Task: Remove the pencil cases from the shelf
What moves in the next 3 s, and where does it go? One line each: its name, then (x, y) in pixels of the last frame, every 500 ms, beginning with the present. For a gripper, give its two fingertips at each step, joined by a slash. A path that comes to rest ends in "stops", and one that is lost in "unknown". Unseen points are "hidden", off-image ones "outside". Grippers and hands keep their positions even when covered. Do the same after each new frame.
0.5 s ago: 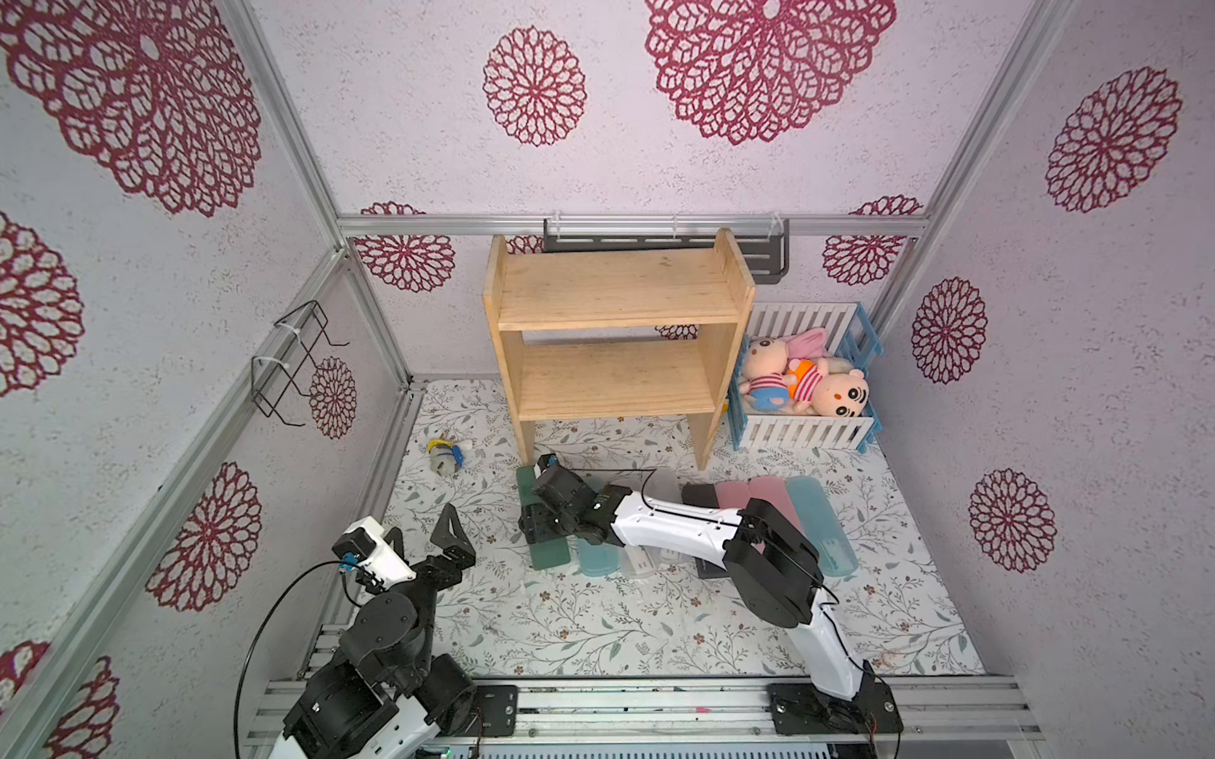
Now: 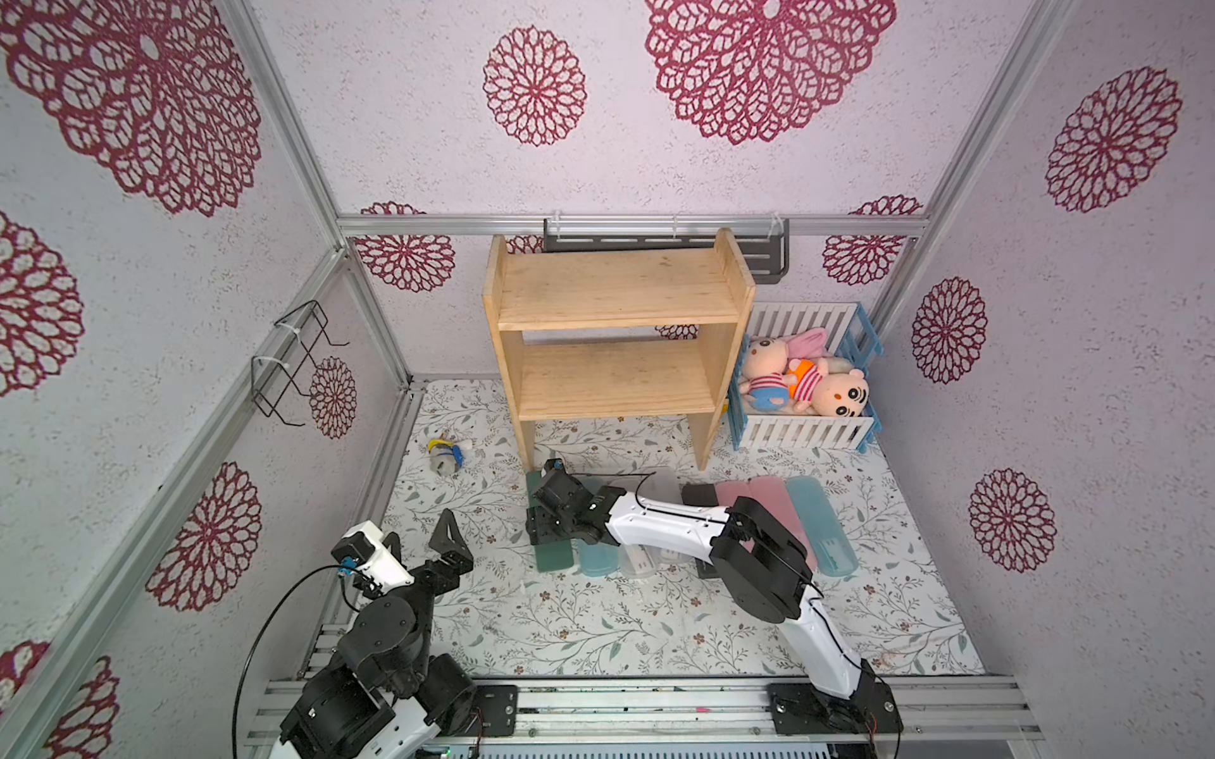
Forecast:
robot's left gripper: (397, 535)/(451, 512) (402, 533)/(457, 511) (434, 500)/(494, 487) (406, 471)/(460, 455) (420, 489)/(468, 478) (419, 477)/(467, 467) (420, 467)/(467, 456)
robot's right gripper: (530, 525)/(563, 519) (529, 521)/(570, 515) (568, 489)/(616, 476) (714, 449)/(766, 450) (786, 462)/(839, 470) (768, 478)/(817, 480) (768, 471)/(817, 472)

